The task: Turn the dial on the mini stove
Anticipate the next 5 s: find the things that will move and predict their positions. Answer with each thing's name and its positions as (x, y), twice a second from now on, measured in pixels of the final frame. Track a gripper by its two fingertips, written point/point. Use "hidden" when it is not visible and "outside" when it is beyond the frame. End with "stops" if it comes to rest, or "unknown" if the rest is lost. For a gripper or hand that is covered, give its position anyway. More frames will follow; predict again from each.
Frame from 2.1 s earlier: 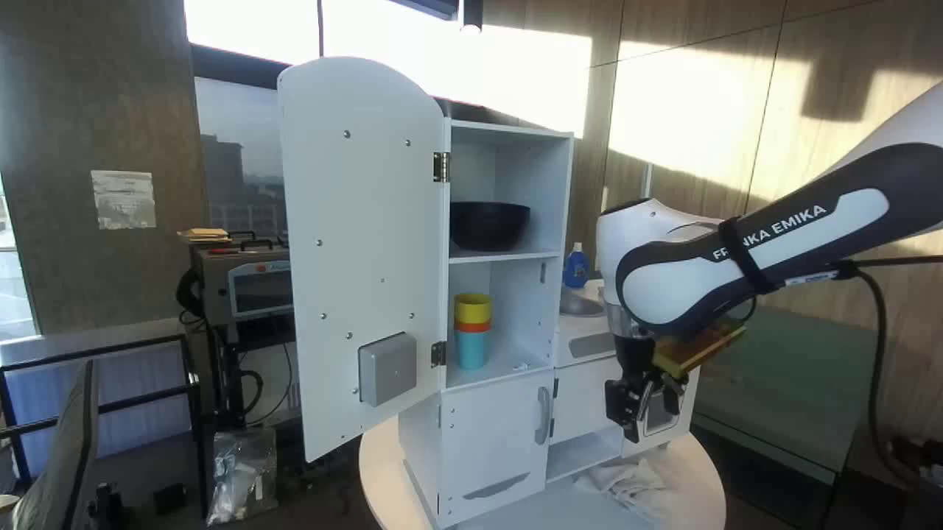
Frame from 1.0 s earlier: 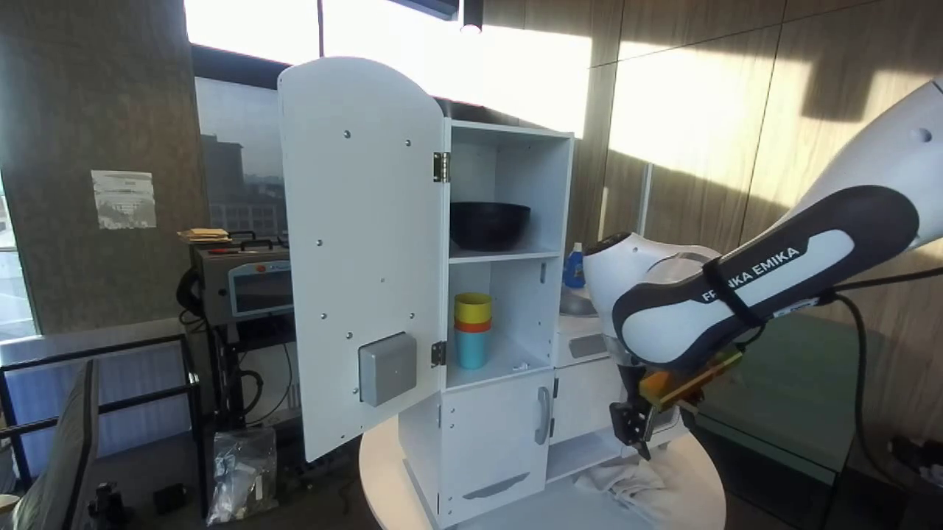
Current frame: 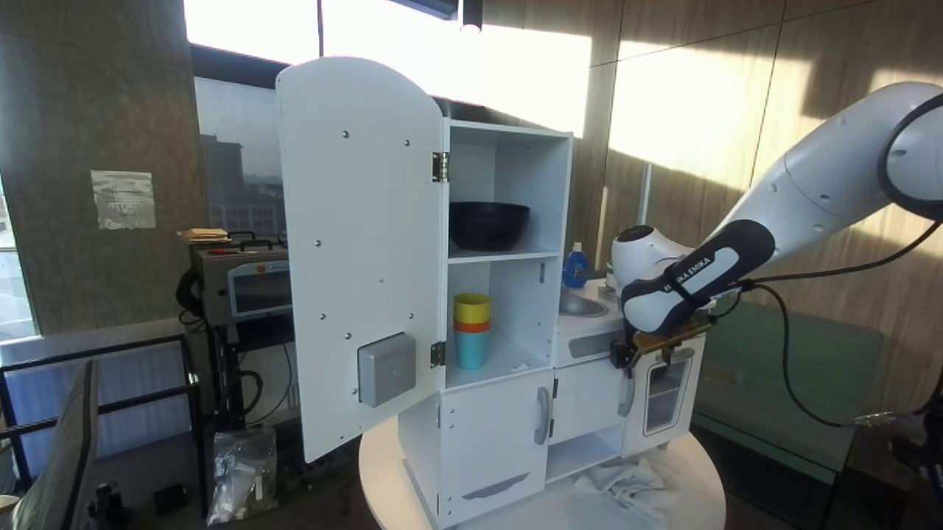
gripper: (665, 362)/(630, 376) (662, 361)/(630, 377) (667, 360)/(634, 375) (725, 339)/(689, 356) (729, 332)/(691, 341) (704, 340)/(669, 344) (685, 331)/(652, 335) (687, 335)/(654, 339) (684, 338)/(651, 342) (680, 350)/(648, 355) (679, 349)/(647, 355)

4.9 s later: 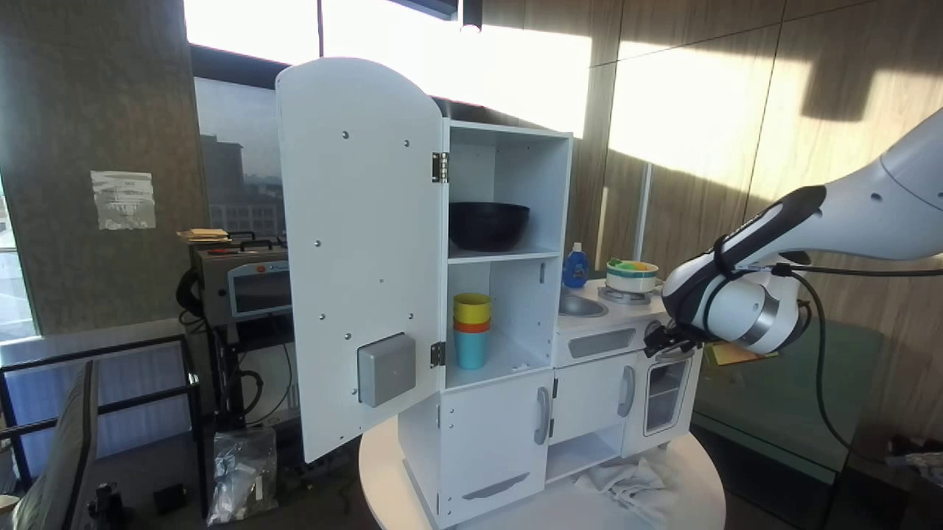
gripper: (679, 349)/(647, 355) (678, 337)/(645, 343) (682, 302)/(650, 305) (684, 338)/(655, 340) (670, 337)/(642, 344) (669, 332)/(641, 339) (674, 327)/(646, 332) (675, 327)/(648, 329) (667, 331)/(642, 332) (660, 332)/(645, 332) (659, 334)/(654, 334)

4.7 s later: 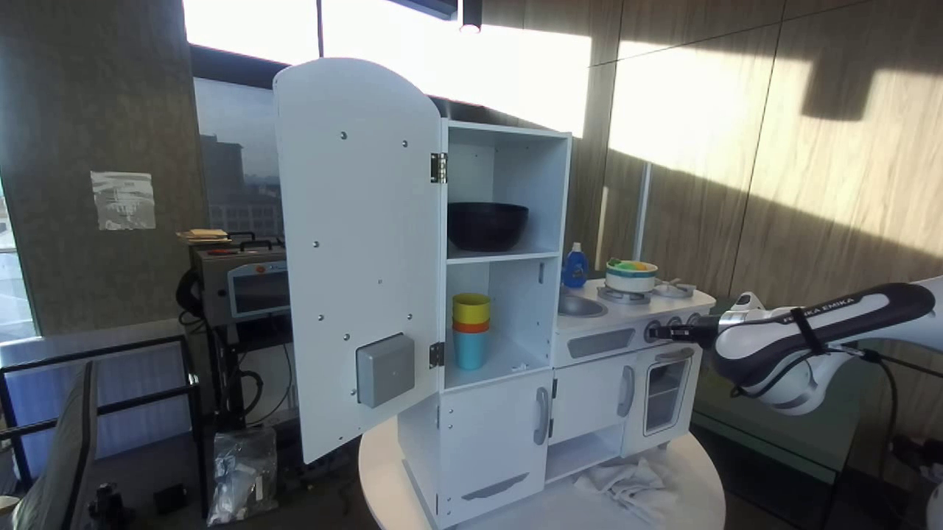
gripper: (660, 333)/(650, 333) (659, 334)/(654, 334) (659, 334)/(654, 334) (643, 342)/(638, 344) (655, 338)/(638, 348) (669, 332)/(645, 343) (662, 330)/(639, 339) (658, 330)/(648, 334) stops

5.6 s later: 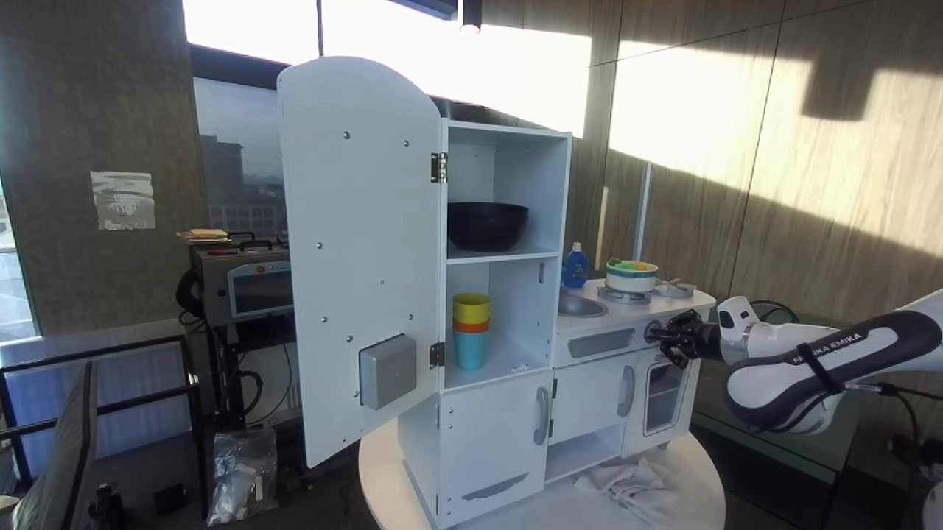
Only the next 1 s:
gripper: (651, 331)/(649, 338) (651, 328)/(644, 354) (666, 331)/(652, 360)

